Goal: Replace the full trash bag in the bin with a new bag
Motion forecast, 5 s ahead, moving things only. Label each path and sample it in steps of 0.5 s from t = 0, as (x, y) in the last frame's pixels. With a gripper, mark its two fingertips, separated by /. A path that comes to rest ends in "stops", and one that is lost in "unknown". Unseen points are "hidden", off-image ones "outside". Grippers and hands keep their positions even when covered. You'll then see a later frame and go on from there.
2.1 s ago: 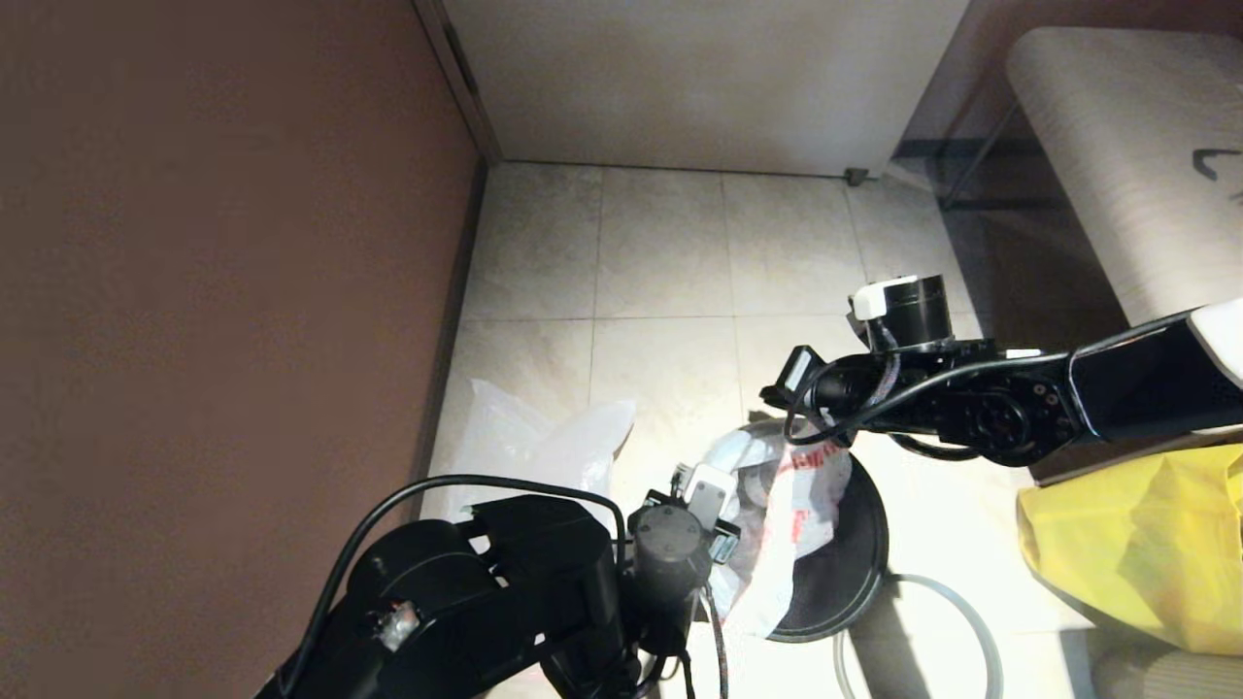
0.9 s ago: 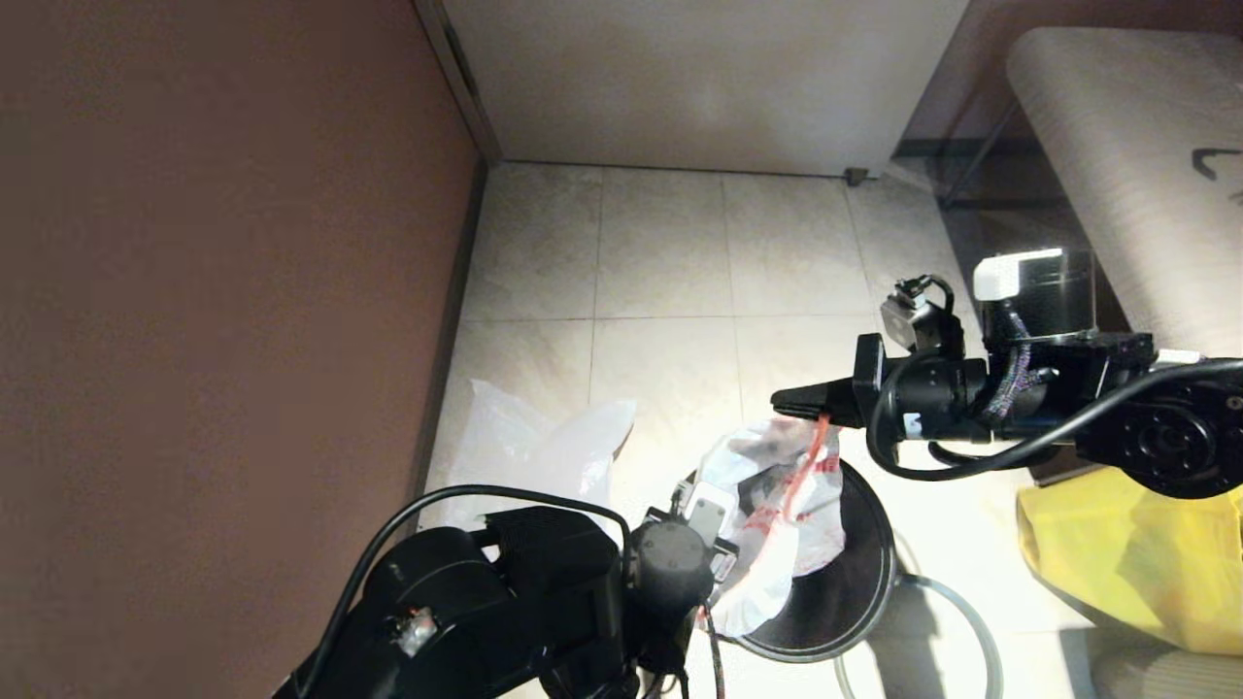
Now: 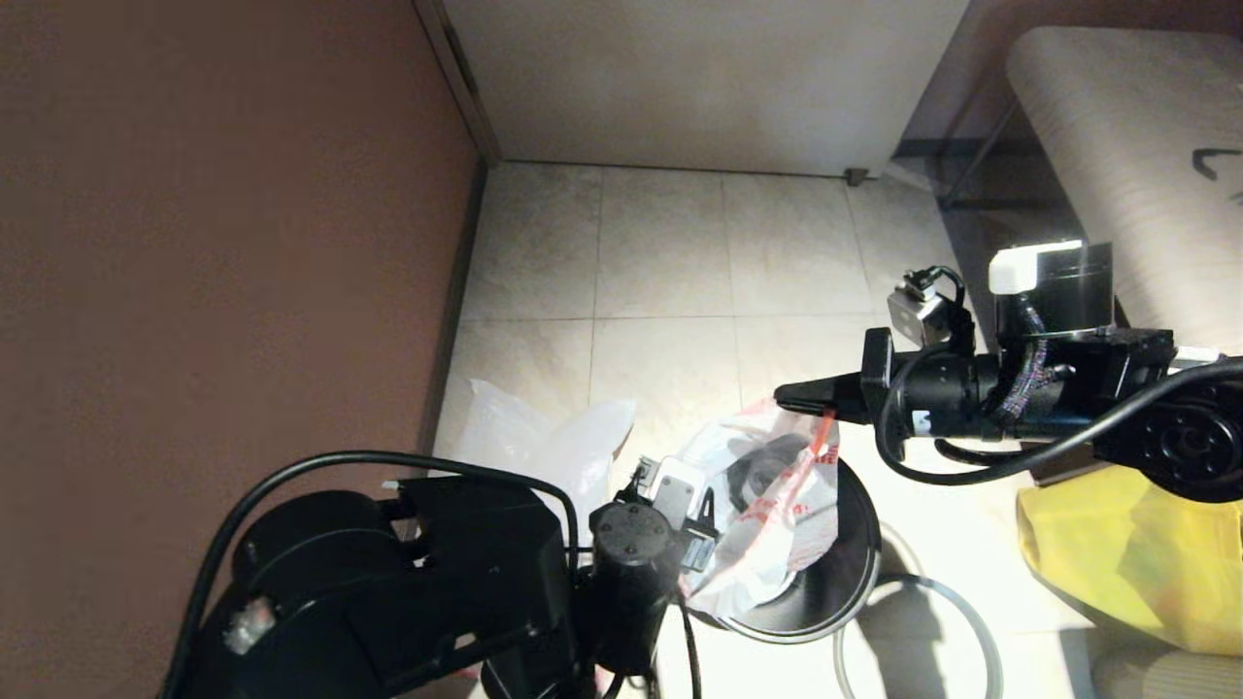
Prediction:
used white trash bag with red drawstring: (757, 507) (758, 484) (771, 439) (854, 320) (925, 222) (977, 208) (928, 329) (887, 425) stops
robot's left gripper: (650, 471)/(705, 494) (590, 512)/(591, 513) (585, 526)/(586, 527) (595, 530)/(596, 531) (596, 521)/(598, 521) (594, 518)/(595, 518) (595, 521)/(596, 521) (597, 525)/(598, 526) (594, 526)/(596, 526) (586, 524)/(587, 525) (519, 462)/(520, 462)
robot's right gripper: (777, 392)/(778, 394) (773, 348)/(773, 349) (826, 218)/(826, 220) outside outside outside (1037, 239)/(1039, 240) (997, 380)/(1000, 380) (989, 375)/(1046, 384) (1027, 396)/(1115, 399) (1165, 402)/(1168, 402)

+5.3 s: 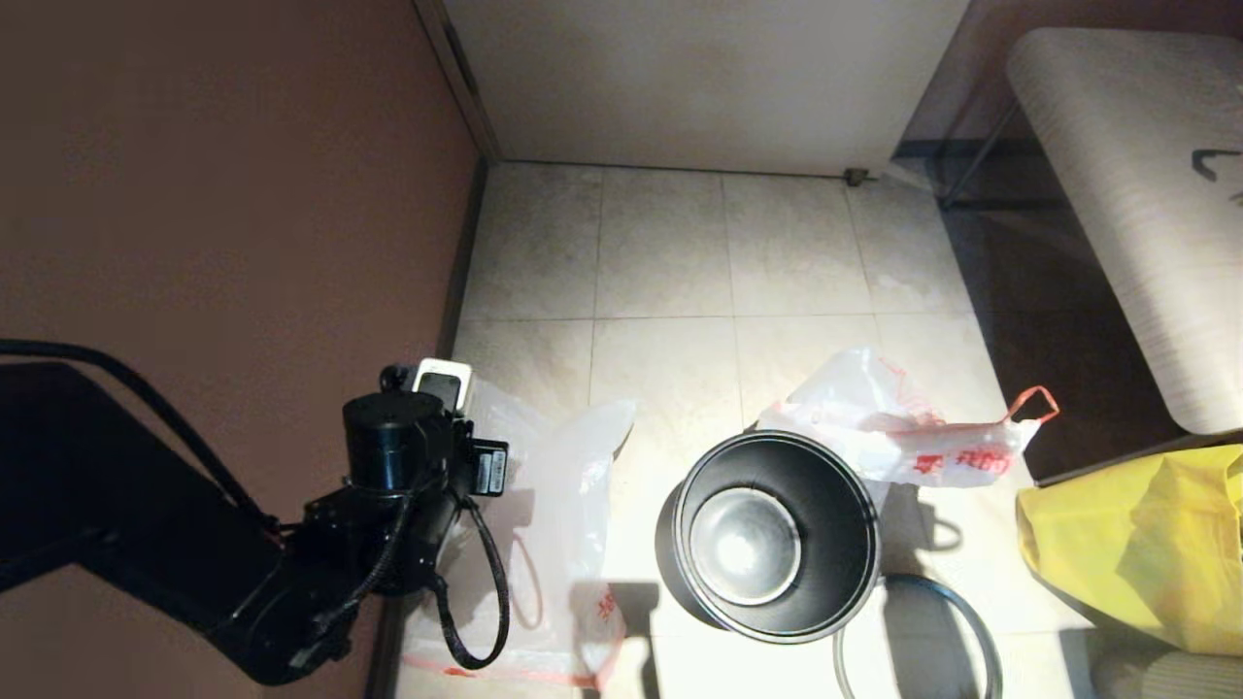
robot's left gripper: (464, 429)/(465, 430) (371, 409)/(373, 409) (375, 395)/(376, 395) (389, 406)/(391, 406) (418, 414)/(419, 414) (461, 471)/(462, 471) (508, 497)/(510, 497) (527, 491)/(566, 503) (552, 491)/(604, 515) (566, 471)/(619, 498) (559, 464)/(612, 491)
robot's right gripper: outside (1098, 256)/(1099, 256) outside outside outside stops

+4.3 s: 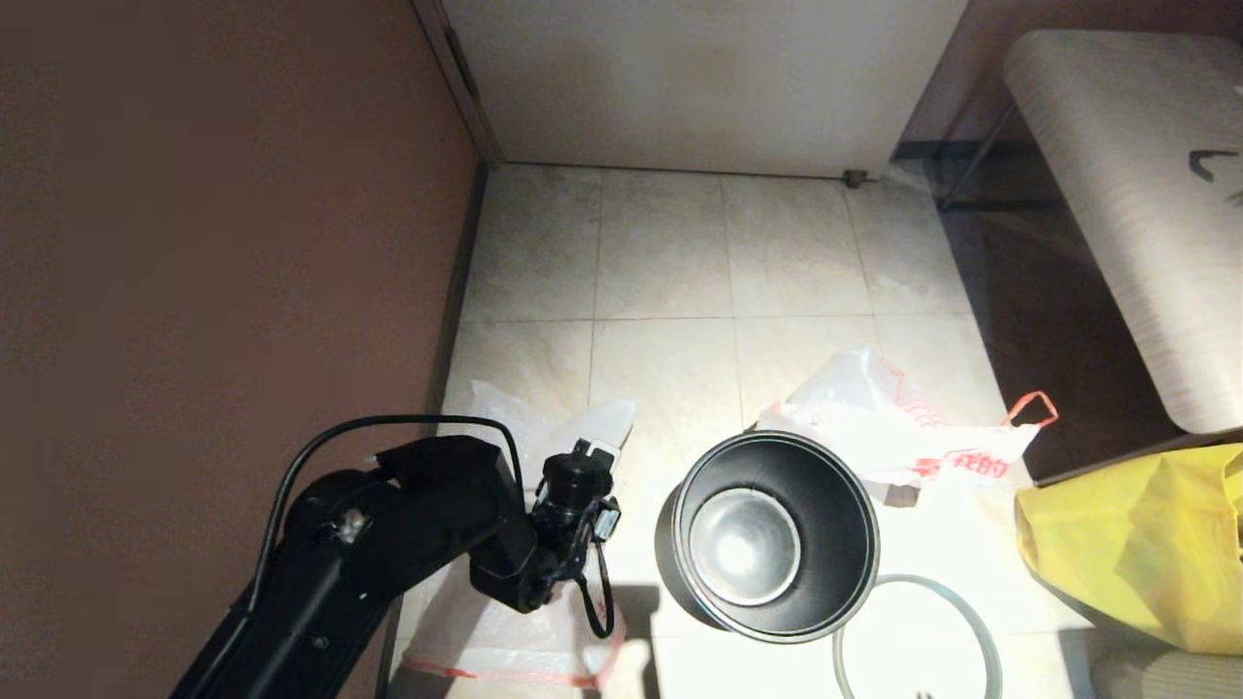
clean white trash bag with red print: (524, 542) (524, 542) (522, 542) (516, 542) (511, 542) (517, 551) (567, 521) (674, 556) (735, 590) (713, 582) (718, 570)
robot's left gripper: (559, 476)/(612, 501) (566, 464)/(618, 492) (543, 465)/(595, 493) (519, 472)/(572, 498) (533, 490)/(546, 497) (520, 511)/(521, 511) (546, 512)/(548, 512) (664, 626)/(666, 628) (717, 608)/(718, 610) (761, 500)/(762, 500) (766, 471)/(767, 472)

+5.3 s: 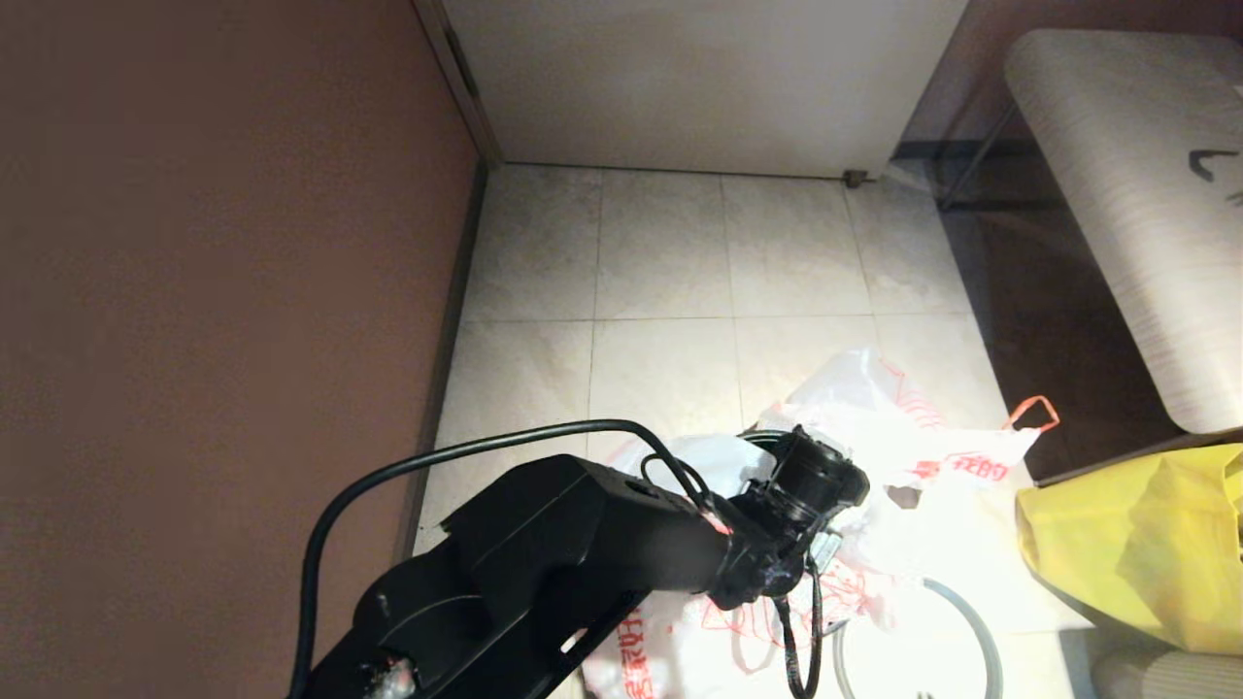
robot's left gripper: (792, 511)/(793, 512) (779, 499)/(780, 500) (759, 484)/(760, 485) (745, 520)/(745, 522) (750, 536)/(751, 537) (748, 540)/(748, 541) (753, 500)/(768, 533) (758, 500)/(809, 557) (706, 549)/(742, 579) (623, 585)/(624, 585) (551, 583)/(596, 607)

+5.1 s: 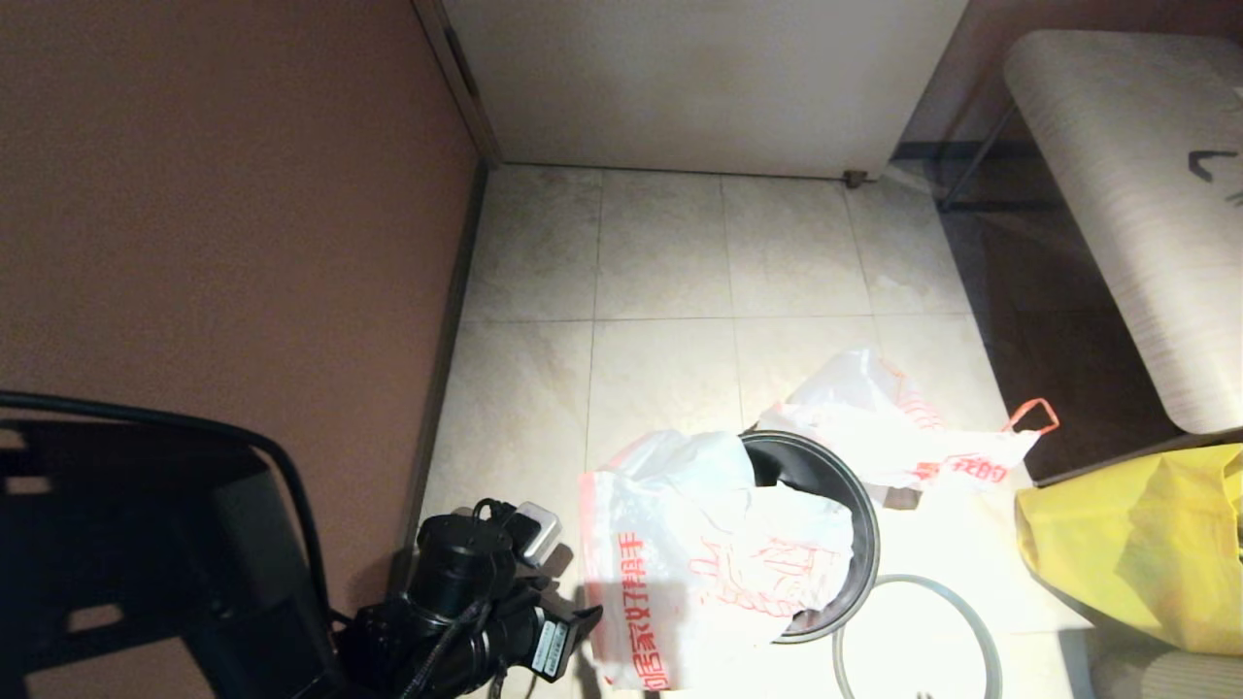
clean white trash bag with red print: (705, 557) (705, 557) (707, 557) (708, 557) (713, 556) (724, 551) (742, 544) (770, 541) (785, 542) stops
robot's left gripper: (546, 583)/(597, 611) (575, 593)/(633, 632) (601, 567)/(656, 601) (628, 577)/(629, 577) (670, 585)/(671, 586) (770, 546)/(771, 547) (868, 529)/(870, 530) (935, 531)/(936, 533) (969, 548)/(971, 550) (939, 525)/(990, 567) (866, 544)/(938, 603)

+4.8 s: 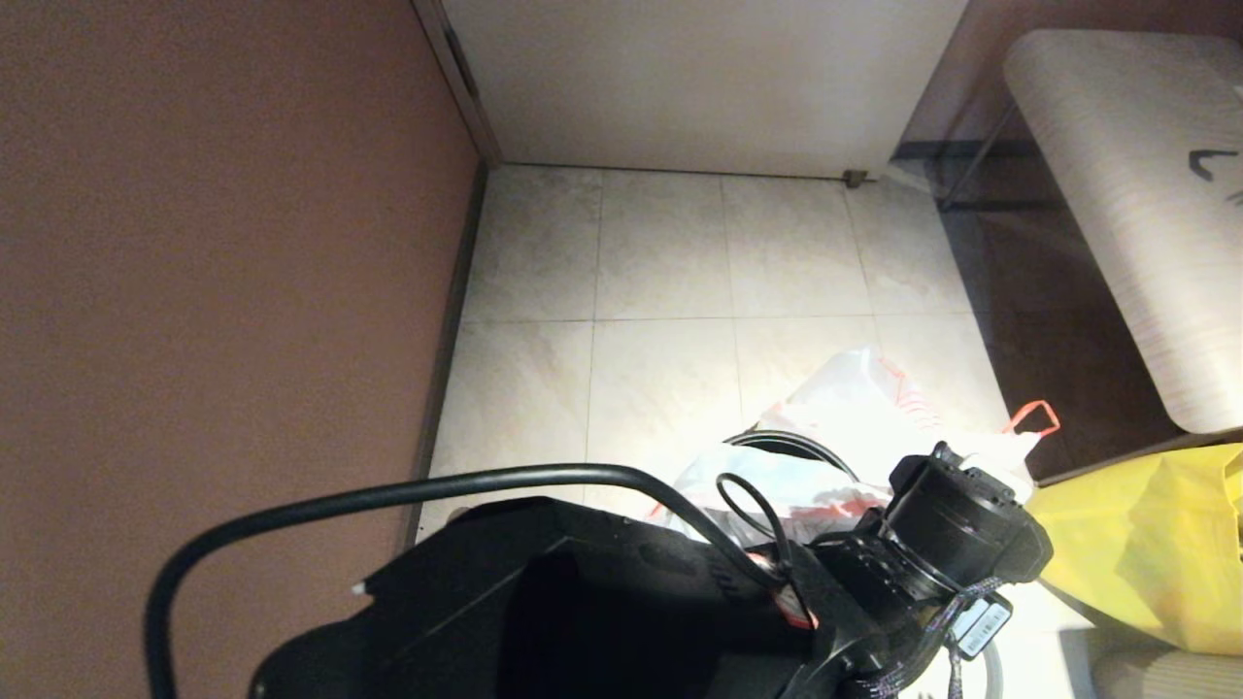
clean white trash bag with red print: (783, 544) (778, 544) (777, 544) (777, 544) (777, 544) (777, 544) (777, 544) (774, 544) (757, 527) (742, 510) (743, 500)
robot's left gripper: (904, 526)/(979, 586) (780, 564)/(810, 587) (630, 626)/(631, 627) (574, 626)/(575, 626) (522, 594)/(523, 594) (497, 561)/(499, 561) (513, 524)/(514, 524) (541, 497)/(543, 497) (582, 539)/(584, 539) (625, 555)/(627, 554) (631, 565)/(643, 559)
robot's right gripper: outside outside outside outside (982, 576)/(1030, 591) (890, 555)/(966, 596) (881, 532)/(951, 573) (924, 567)/(925, 568) (873, 489)/(875, 490) (823, 426)/(824, 427) (817, 397)/(817, 398)

